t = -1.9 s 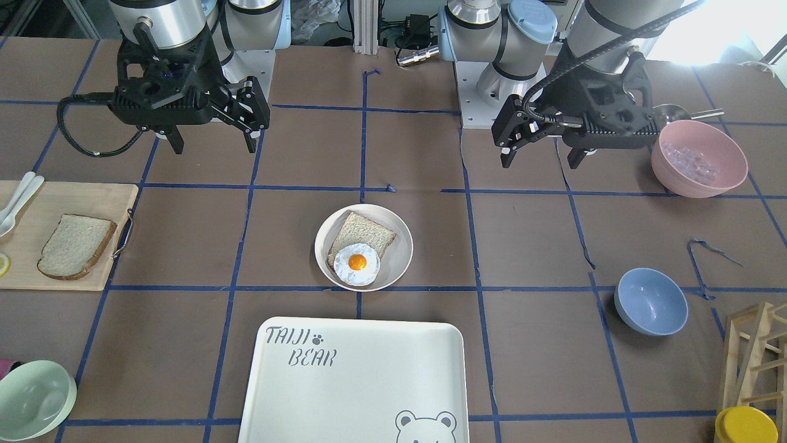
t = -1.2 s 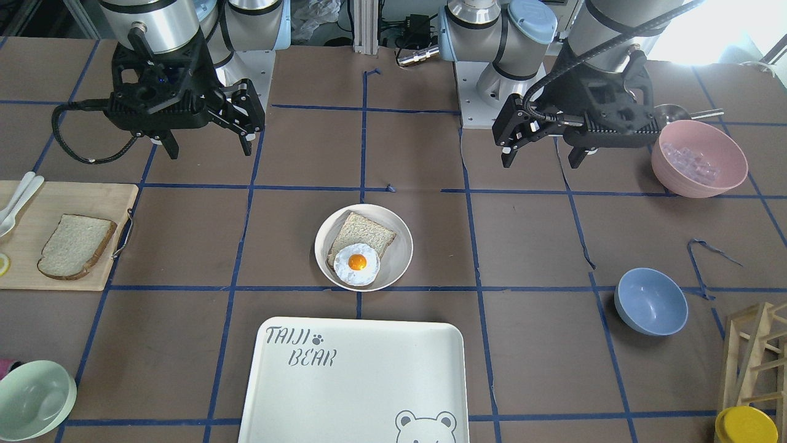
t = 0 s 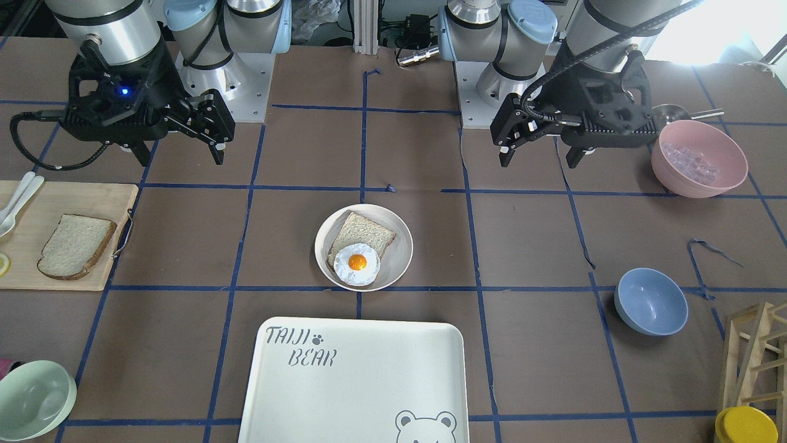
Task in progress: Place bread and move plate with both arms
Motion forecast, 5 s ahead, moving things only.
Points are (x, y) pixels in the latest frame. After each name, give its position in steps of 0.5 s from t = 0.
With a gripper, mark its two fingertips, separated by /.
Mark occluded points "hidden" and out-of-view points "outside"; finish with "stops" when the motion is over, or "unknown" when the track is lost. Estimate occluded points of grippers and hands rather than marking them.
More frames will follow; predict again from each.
robot's right gripper: (218, 160)/(152, 161) (216, 161)/(150, 163) (168, 178)/(104, 175) (84, 217)/(34, 212) (57, 251)/(16, 248) (72, 254)/(37, 253) (77, 250)/(44, 248) (76, 248)/(43, 247) (75, 247)/(50, 247) (65, 245)/(57, 245) (55, 242)/(50, 242)

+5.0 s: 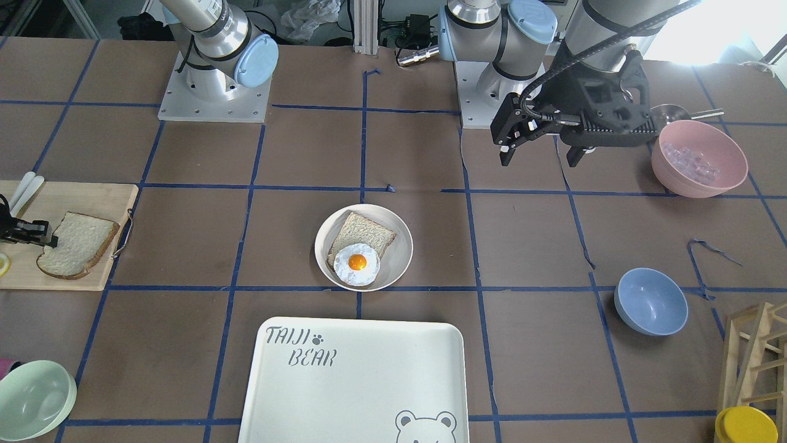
bread slice: (77, 245) (70, 245) (62, 245) (158, 233) (259, 220) (331, 214) (347, 221) (362, 227) (371, 233) (370, 236) (369, 239)
robot's right gripper: (56, 242)/(50, 242) (50, 242)/(48, 242) (34, 239)/(33, 239) (39, 231)/(37, 231) (178, 222)/(176, 223) (337, 190)/(336, 190) (362, 207)/(361, 207) (358, 213)/(356, 213) (350, 218)/(349, 218) (350, 222)/(349, 222) (348, 224)/(346, 224)

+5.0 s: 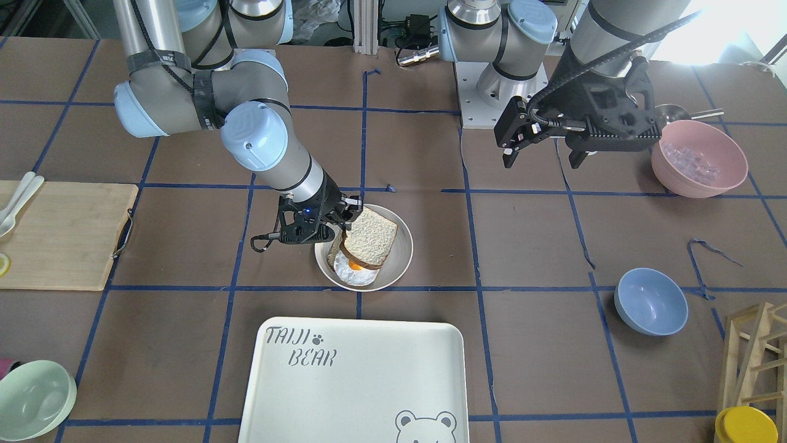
bread slice: (369, 239) (370, 240) (370, 241) (370, 241) (370, 241) (370, 241) (371, 241) (372, 240) (376, 246) (382, 253) (381, 283)
round white plate: (363, 247) (363, 247) (363, 247) (363, 247) (363, 247) (363, 247) (364, 247) (366, 247) (371, 253) (377, 262) (376, 291)
bread slice: (362, 241) (362, 241) (362, 241) (362, 241) (362, 241) (362, 241) (363, 241) (364, 241) (368, 247) (373, 256) (372, 286)
fried egg: (357, 263) (357, 263) (357, 263) (357, 263) (357, 263) (357, 263) (358, 263) (359, 263) (363, 270) (369, 280) (370, 312)
robot's left gripper: (569, 163)/(508, 163) (572, 164)/(510, 164) (572, 166)/(511, 165) (545, 198)/(490, 198) (503, 229)/(457, 228) (462, 244)/(421, 242) (440, 248)/(406, 245) (426, 247)/(405, 244) (416, 245)/(414, 245) (422, 249)/(421, 249) (438, 291)/(436, 291)
robot's right gripper: (348, 224)/(347, 224) (347, 226)/(341, 227) (334, 241)/(302, 243) (266, 204)/(211, 206) (237, 140)/(167, 141) (244, 167)/(176, 170) (228, 175)/(160, 176) (218, 175)/(149, 177) stops

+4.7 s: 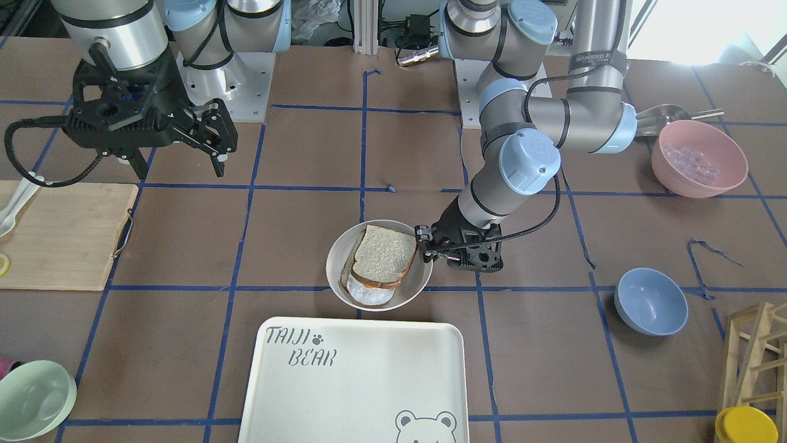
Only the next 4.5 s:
bread slice: (384, 256) (380, 297) (377, 338) (374, 375) stops
round white plate: (379, 265) (374, 305) (370, 345) (365, 381) stops
bread slice: (375, 258) (370, 299) (365, 340) (360, 378) stops
fried egg: (371, 283) (369, 326) (366, 370) (364, 410) stops
robot's left gripper: (427, 257)/(425, 257) (440, 314)/(438, 314) (433, 367)/(431, 367) (415, 366)/(413, 367) (430, 363)/(404, 367) (449, 313)/(402, 317) (472, 208)/(421, 210) (510, 160)/(455, 161) (536, 149)/(478, 147) (537, 149)/(479, 147)

